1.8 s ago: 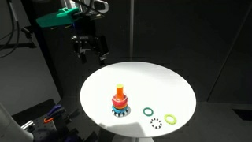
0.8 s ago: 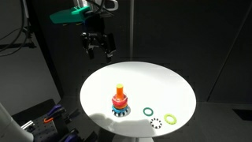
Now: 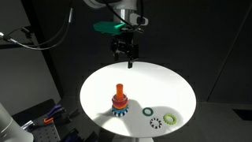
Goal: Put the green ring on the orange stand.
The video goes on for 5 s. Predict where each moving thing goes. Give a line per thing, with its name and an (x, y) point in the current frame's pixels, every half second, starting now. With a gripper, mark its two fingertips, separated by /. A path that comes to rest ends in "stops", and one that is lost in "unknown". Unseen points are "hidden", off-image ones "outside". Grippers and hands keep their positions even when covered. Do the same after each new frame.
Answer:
gripper: (129, 68)/(117, 62) (141, 75)/(130, 68) (149, 86)/(138, 78) (150, 98)/(140, 89) (150, 100)/(140, 91) (150, 101)/(140, 92) (153, 105)/(143, 96) (154, 110)/(144, 100) (155, 114)/(146, 104) stops

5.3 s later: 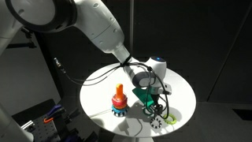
dark green ring: (148, 112) (148, 112) (149, 111) (150, 107) (148, 95) (140, 92) (131, 88) (123, 84) (122, 84) stops
gripper: (155, 116)/(146, 106) (154, 117)/(145, 107) (154, 116)/(147, 108) (155, 112)/(148, 104) (154, 100)/(147, 93) (145, 94)/(137, 88) (136, 91)/(128, 85) (128, 87)/(119, 82) (125, 86)/(116, 81) (126, 85)/(117, 81) (127, 86)/(118, 82)

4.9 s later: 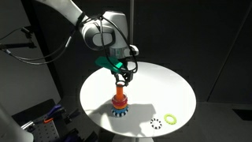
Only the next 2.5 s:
dark green ring: (120, 84) (120, 85) (120, 87) (120, 89) (120, 92) (120, 95)
gripper: (126, 86)/(118, 82) (127, 88)/(119, 83) (126, 89)/(118, 84) (126, 92)/(117, 87) (127, 94)/(115, 86) (125, 92)/(112, 85)

